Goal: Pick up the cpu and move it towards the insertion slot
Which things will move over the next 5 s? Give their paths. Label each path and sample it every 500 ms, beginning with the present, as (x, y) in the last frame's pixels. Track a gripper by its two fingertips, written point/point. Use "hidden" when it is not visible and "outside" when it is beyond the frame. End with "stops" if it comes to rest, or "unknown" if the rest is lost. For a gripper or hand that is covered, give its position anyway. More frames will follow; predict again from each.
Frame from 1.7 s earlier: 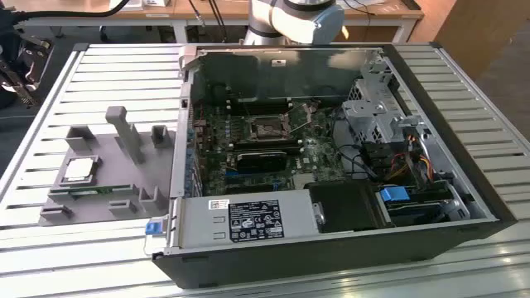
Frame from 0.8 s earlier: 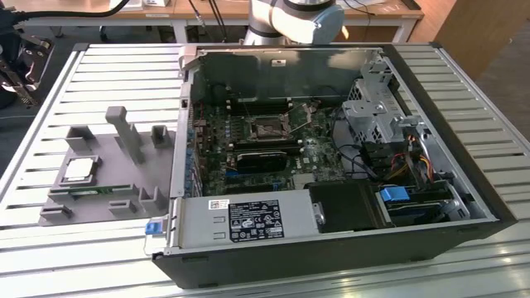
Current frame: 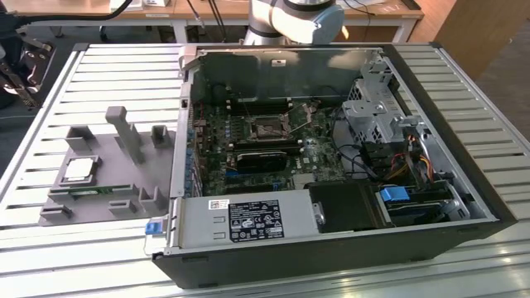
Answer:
gripper: (40, 103)/(40, 103) (44, 109)/(44, 109) (47, 113)/(47, 113) (50, 117)/(49, 117) (52, 121)/(52, 121) (55, 125)/(55, 125) (57, 129)/(57, 129) (60, 133)/(60, 133) (62, 136)/(62, 136) (65, 140)/(65, 140) (67, 143)/(67, 143)

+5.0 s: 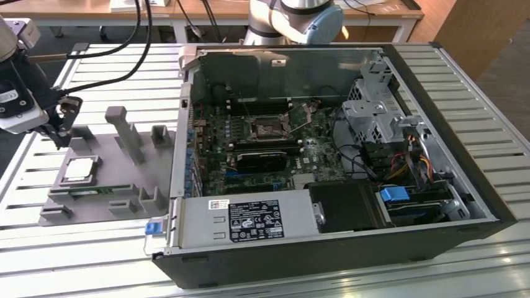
gripper: (67, 143)/(67, 143) (68, 147)/(68, 147) (69, 150)/(69, 150) (69, 153)/(69, 153) (71, 156)/(70, 156) (73, 159)/(73, 159) (76, 162)/(75, 162) (78, 165)/(78, 165) (79, 166)/(79, 166) (79, 167)/(79, 167) (84, 166)/(75, 167)

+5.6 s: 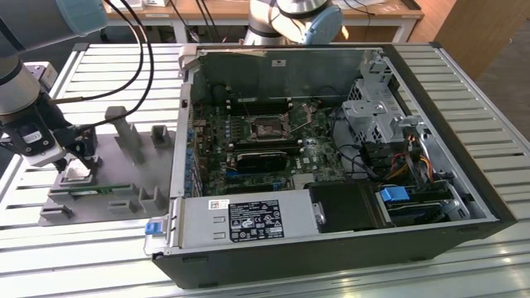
silver square CPU: (79, 168) (79, 168) (79, 168) (79, 168) (79, 168) (79, 168) (79, 168) (79, 167) (77, 166) (73, 161) (69, 157)
gripper: (90, 165)/(68, 167) (94, 164)/(63, 167) (95, 167)/(65, 169) (96, 168)/(67, 171) (97, 169)/(67, 171) (97, 169)/(67, 171) (95, 170)/(70, 172) (95, 170)/(70, 172) (92, 166)/(68, 168) (89, 162)/(63, 164) (85, 158)/(60, 160)

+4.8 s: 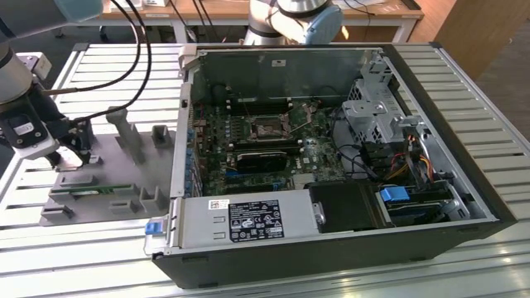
silver square CPU: (71, 159) (66, 154) (61, 149) (56, 143) (52, 138) (47, 132) (42, 126) (36, 120) (31, 114) (26, 109) (21, 103)
gripper: (87, 159)/(61, 161) (83, 155)/(57, 157) (79, 150)/(52, 152) (75, 144)/(47, 146) (70, 137)/(41, 139) (65, 131)/(35, 133) (60, 125)/(30, 127) (55, 118)/(25, 121) (52, 114)/(21, 116) (48, 108)/(16, 111) (44, 103)/(11, 105)

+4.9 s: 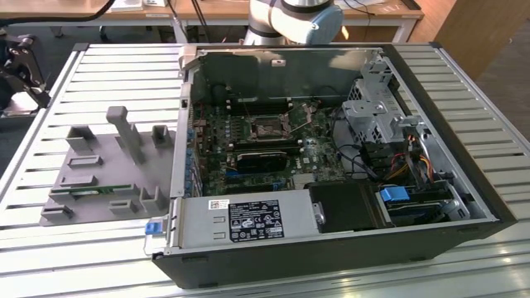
silver square CPU: (22, 104) (17, 99) (11, 91) (6, 84) (1, 77) (2, 76) (2, 76) (6, 76) (12, 76) (17, 76) (23, 76)
gripper: (45, 104)/(12, 106) (40, 97)/(6, 100) (35, 91)/(0, 93) (29, 83)/outside (24, 77)/outside (23, 75)/outside (25, 75)/outside (29, 75)/outside (35, 75)/outside (41, 75)/(5, 77) (48, 75)/(12, 77)

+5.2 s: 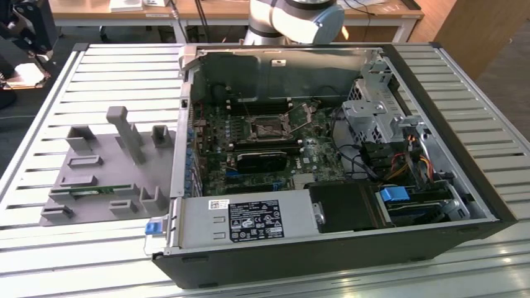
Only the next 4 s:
silver square CPU: (26, 76) (32, 76) (39, 75) (47, 75) (54, 75) (61, 75) (70, 74) (78, 74) (86, 73)
gripper: (50, 75)/(14, 77) (56, 74)/(20, 77) (62, 74)/(26, 76) (68, 74)/(33, 76) (76, 74)/(40, 76) (84, 74)/(48, 76) (92, 74)/(57, 76) (100, 73)/(65, 75) (108, 73)/(74, 75)

